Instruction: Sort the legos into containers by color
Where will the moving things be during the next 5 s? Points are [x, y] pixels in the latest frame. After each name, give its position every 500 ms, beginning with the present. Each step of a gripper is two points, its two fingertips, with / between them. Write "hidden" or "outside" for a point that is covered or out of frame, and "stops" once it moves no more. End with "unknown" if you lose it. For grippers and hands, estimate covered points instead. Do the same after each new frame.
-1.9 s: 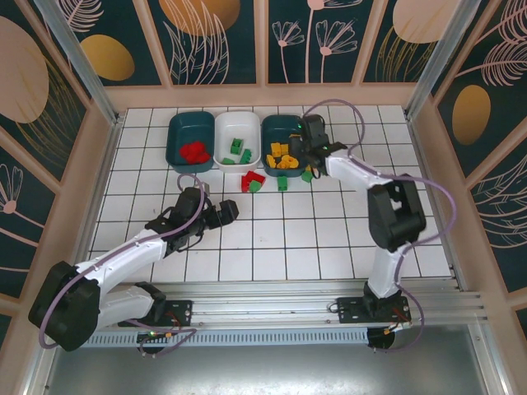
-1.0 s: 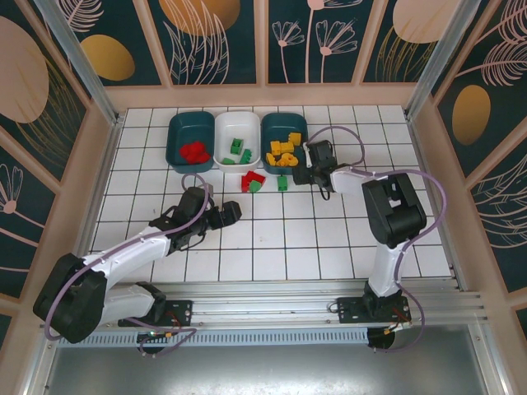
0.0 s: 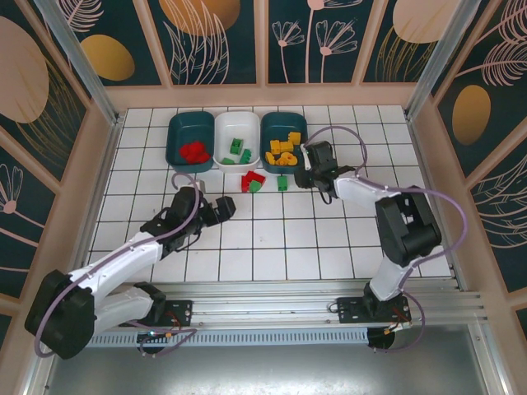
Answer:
green lego brick: hidden [239, 149] [244, 152] [251, 156] [252, 156] [252, 156] [252, 156] hidden hidden [252, 156] [252, 156]
long green lego brick: [282, 184] [282, 184] [282, 184] [282, 184] hidden hidden [268, 167] [240, 146] [239, 156] stops
robot's left gripper: [206, 212]/[230, 204] [171, 211]/[189, 193] [179, 210]/[196, 194] [207, 212]/[224, 203] [217, 214]/[236, 206] [216, 212]/[235, 204] [199, 217]/[219, 205] [182, 230]/[200, 214] [188, 228]/[206, 213] [214, 221]/[232, 208] [215, 218]/[234, 206]
robot's right gripper: [300, 175]/[310, 173] [240, 159]/[249, 156] [234, 149]/[250, 145] [277, 176]/[295, 175] [277, 181]/[293, 181] [280, 181]/[289, 181] [269, 173]/[277, 172] [241, 149]/[249, 148] [250, 148]/[266, 146] [313, 172]/[328, 172] [320, 158]/[334, 160]

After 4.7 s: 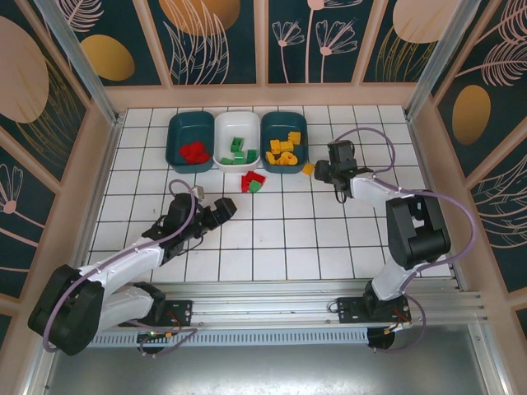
yellow lego brick: [309, 169] [306, 173] [302, 179] [296, 191] hidden hidden hidden hidden [296, 153] stops
robot's left gripper: [216, 218]/[234, 206] [214, 218]/[233, 207] [213, 219]/[233, 208] [211, 221]/[231, 210] [207, 222]/[227, 211] [205, 223]/[225, 212] [217, 214]/[236, 203] [224, 201]/[244, 192] [213, 203]/[234, 195] [204, 213]/[226, 204] [203, 215]/[224, 206]
robot's right gripper: [321, 169]/[334, 171] [319, 160]/[334, 161] [311, 175]/[325, 175] [300, 177]/[319, 179] [289, 185]/[306, 189] [295, 189]/[302, 191] [291, 151]/[299, 152] [286, 137]/[302, 139] [324, 155]/[339, 161] [317, 166]/[331, 171] [317, 173]/[329, 177]

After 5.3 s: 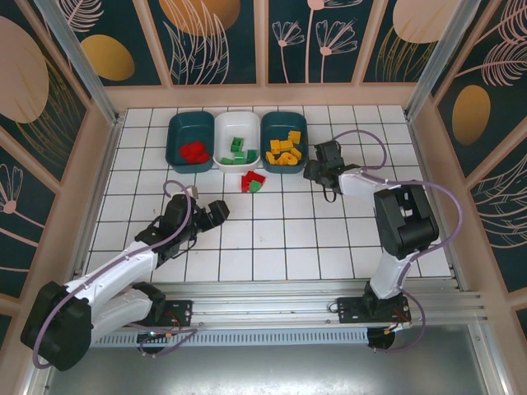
small green lego brick: [254, 187] [254, 187] [254, 187] [254, 187] [254, 187] [254, 187] hidden hidden hidden hidden [234, 148]
robot's left gripper: [203, 217]/[224, 207] [202, 218]/[223, 208] [199, 217]/[221, 207] [185, 231]/[201, 214] [188, 229]/[206, 214] [195, 225]/[210, 210] [195, 227]/[209, 213] [195, 227]/[210, 212] [195, 226]/[210, 211] [193, 224]/[208, 211] [197, 222]/[216, 214]
robot's right gripper: [311, 170]/[327, 175] [314, 173]/[328, 177] [319, 170]/[327, 171] [246, 151]/[253, 151] [236, 144]/[251, 143] [248, 176]/[266, 176] [250, 180]/[267, 181] [270, 197]/[283, 197] [272, 188]/[278, 188] [261, 174]/[268, 174] [236, 152]/[245, 150]

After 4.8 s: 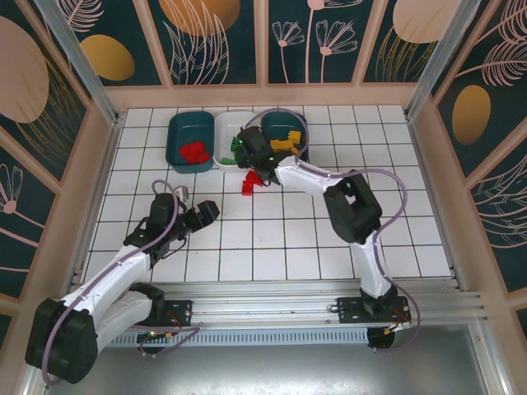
small green lego brick: [236, 146] [229, 151] [222, 156] stops
red lego brick: [247, 188] [247, 188] [247, 188] hidden hidden [189, 140] [191, 147] [193, 153] stops
robot's left gripper: [198, 217]/[216, 208] [205, 215]/[225, 210] [230, 198]/[251, 198] [238, 192]/[250, 192] [236, 189]/[242, 189] [184, 150]/[189, 147] [183, 149]/[192, 145] [178, 150]/[193, 142] [178, 166]/[193, 158] [176, 187]/[191, 177] [173, 201]/[186, 190]
robot's right gripper: [242, 152]/[248, 151] [233, 145]/[249, 142] [292, 170]/[310, 171] [308, 179]/[326, 181] [300, 184]/[317, 185] [265, 188]/[282, 183] [253, 183]/[271, 175] [251, 183]/[265, 176] [249, 187]/[262, 181] [245, 181]/[258, 175] [250, 182]/[256, 180]

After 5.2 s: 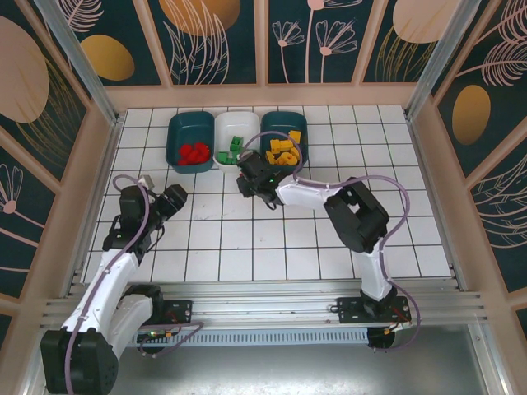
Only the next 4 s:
robot's left gripper: [169, 202]/[182, 190] [168, 225]/[179, 210] [170, 227]/[182, 212] [154, 198]/[174, 182] [133, 178]/[156, 162] [122, 201]/[151, 189] [127, 198]/[156, 187] [133, 182]/[162, 173] [133, 182]/[163, 174]
robot's right gripper: [245, 182]/[251, 179] [207, 152]/[214, 150] [191, 149]/[206, 144] [212, 145]/[230, 139] [249, 165]/[279, 152] [298, 177]/[326, 164] [339, 185]/[369, 181] [353, 183]/[381, 186] [355, 175]/[383, 179]

